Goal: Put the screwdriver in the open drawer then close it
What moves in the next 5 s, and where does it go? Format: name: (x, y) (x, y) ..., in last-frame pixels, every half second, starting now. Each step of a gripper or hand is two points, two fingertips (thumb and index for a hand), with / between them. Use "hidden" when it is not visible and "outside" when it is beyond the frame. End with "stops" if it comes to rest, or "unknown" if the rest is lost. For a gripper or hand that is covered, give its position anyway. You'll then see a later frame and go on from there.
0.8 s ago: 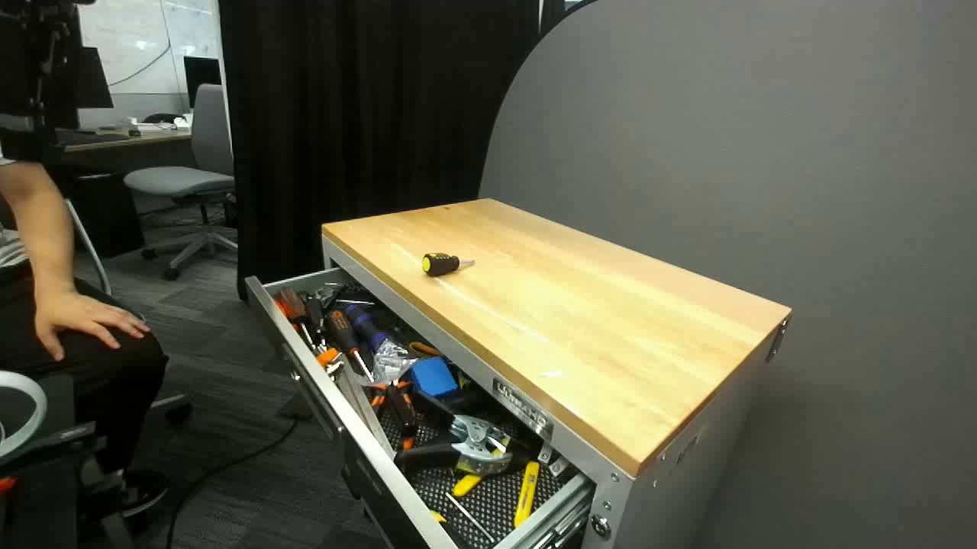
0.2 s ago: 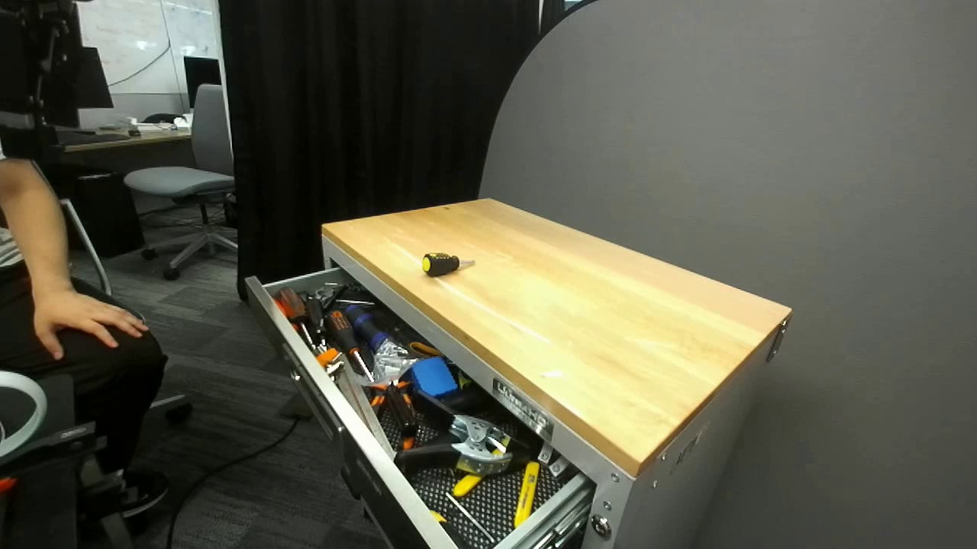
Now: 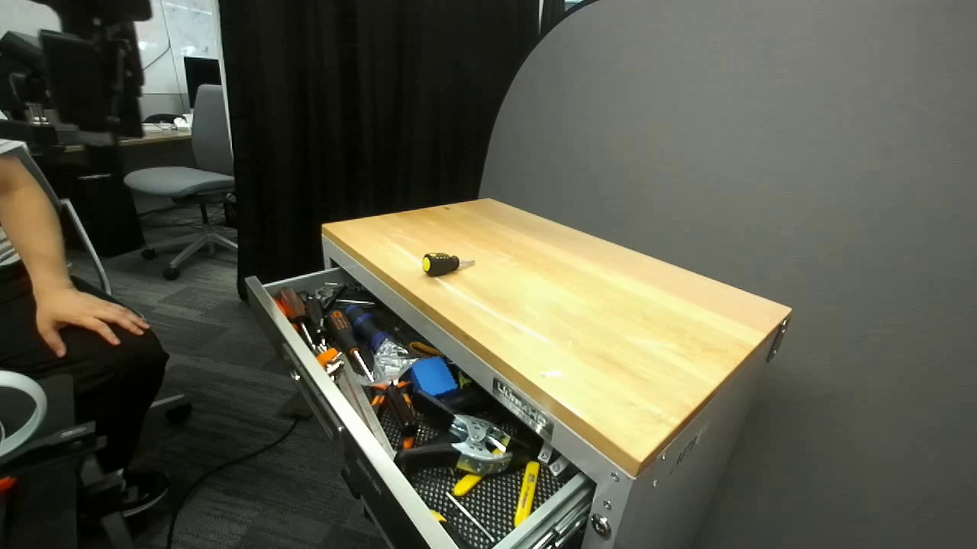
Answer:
stubby black and yellow screwdriver: (443, 264) (443, 264) (443, 264) (443, 264) (443, 264) (444, 266) (427, 278) (390, 291) (352, 305) (352, 359) (353, 363)
human hand: (63, 355)/(119, 343) (55, 355)/(111, 343) (52, 358)/(106, 343) (48, 359)/(102, 344) stops
gripper: (111, 171)/(131, 137) (314, 198)/(305, 163) (409, 224)/(390, 197) (460, 256)/(438, 231) (457, 272)/(438, 250) (451, 271)/(444, 261) (444, 287)/(438, 276) (382, 312)/(379, 298) (357, 303)/(354, 287) (346, 312)/(342, 275) (303, 373)/(308, 327)

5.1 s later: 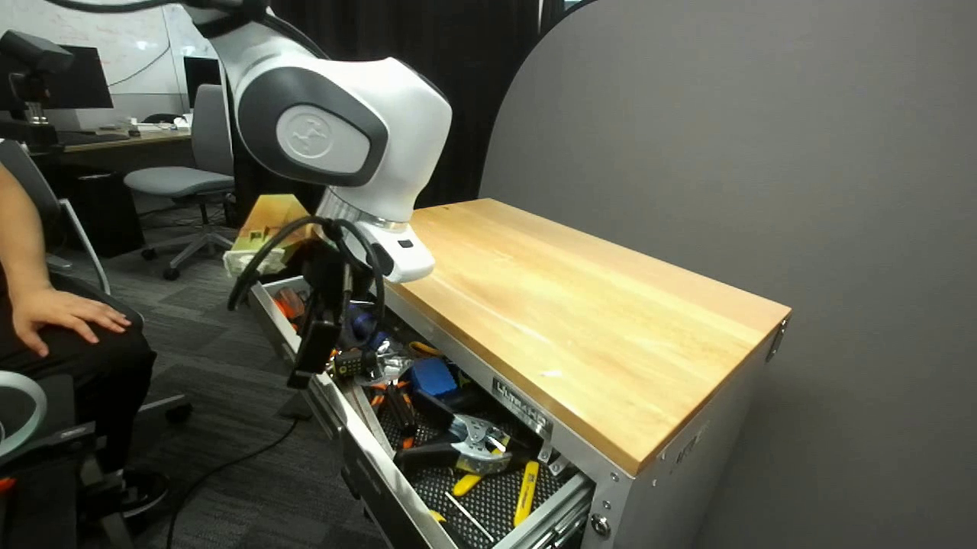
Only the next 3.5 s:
metal tool drawer with black front: (415, 412) (416, 411) (430, 406) (449, 398) (455, 395) (461, 392) stops
gripper: (299, 381)/(305, 335) (300, 400)/(304, 373) (319, 382)/(320, 381) (361, 366)/(361, 366) (383, 356)/(383, 356) (379, 350)/(379, 350) (364, 313)/(364, 313) (356, 262)/(348, 248)

